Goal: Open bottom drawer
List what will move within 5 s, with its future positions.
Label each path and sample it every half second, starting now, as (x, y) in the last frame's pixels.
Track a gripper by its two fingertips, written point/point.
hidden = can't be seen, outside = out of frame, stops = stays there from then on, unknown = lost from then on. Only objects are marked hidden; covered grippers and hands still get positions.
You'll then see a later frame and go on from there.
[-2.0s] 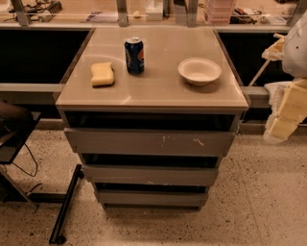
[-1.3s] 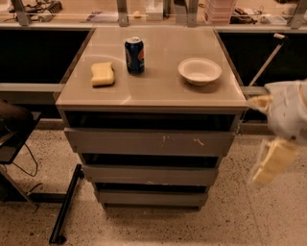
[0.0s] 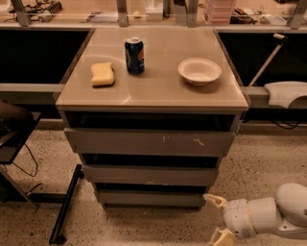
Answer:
robot gripper: (204, 196)/(209, 244) (204, 196)/(206, 244) (197, 186)/(193, 241) (192, 177)/(183, 227) (196, 179)/(182, 226) (205, 187)/(187, 230) (213, 187)/(191, 228) (212, 187)/(194, 226) (211, 190)/(197, 224) (206, 191)/(194, 226) (189, 194)/(186, 231)

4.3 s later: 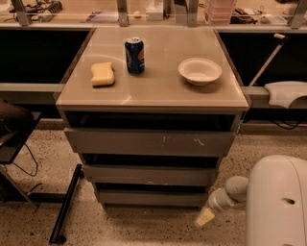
robot gripper: (211, 190)/(197, 224) (194, 193)/(189, 229) (189, 195)/(186, 232) (189, 196)/(186, 234) (189, 194)/(183, 234) (189, 193)/(181, 236) (187, 197)/(177, 240) (187, 196)/(174, 239) (190, 190)/(175, 231) (192, 187)/(176, 226) (189, 186)/(174, 221)

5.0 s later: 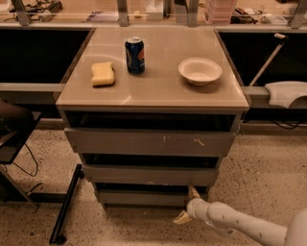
gray drawer: (151, 197) (151, 197) (151, 197) (151, 197) (151, 197) (151, 198) (151, 199) (151, 201) (151, 203) (151, 204) (150, 207)
robot gripper: (189, 186)/(174, 221) (188, 186)/(173, 212) (190, 186)/(174, 209) (189, 187)/(174, 207) (187, 189)/(176, 205) (185, 191)/(177, 204) (183, 193)/(178, 204) (183, 197)/(178, 208) (183, 202)/(178, 214) (184, 205)/(179, 218) (185, 209)/(178, 222)

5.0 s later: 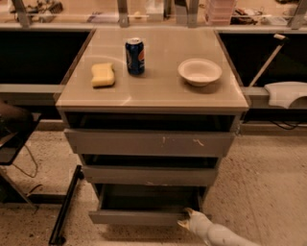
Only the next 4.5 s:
gray drawer: (150, 207) (149, 208) (149, 209) (150, 210) (149, 212) stops
robot gripper: (185, 209)/(178, 222) (185, 212)/(178, 225) (186, 214)/(179, 228) (186, 217)/(180, 230) (184, 221)/(177, 235) (183, 224)/(176, 237) (182, 227)/(174, 240) (183, 228)/(175, 243) (188, 223)/(180, 244) (193, 218)/(185, 244)

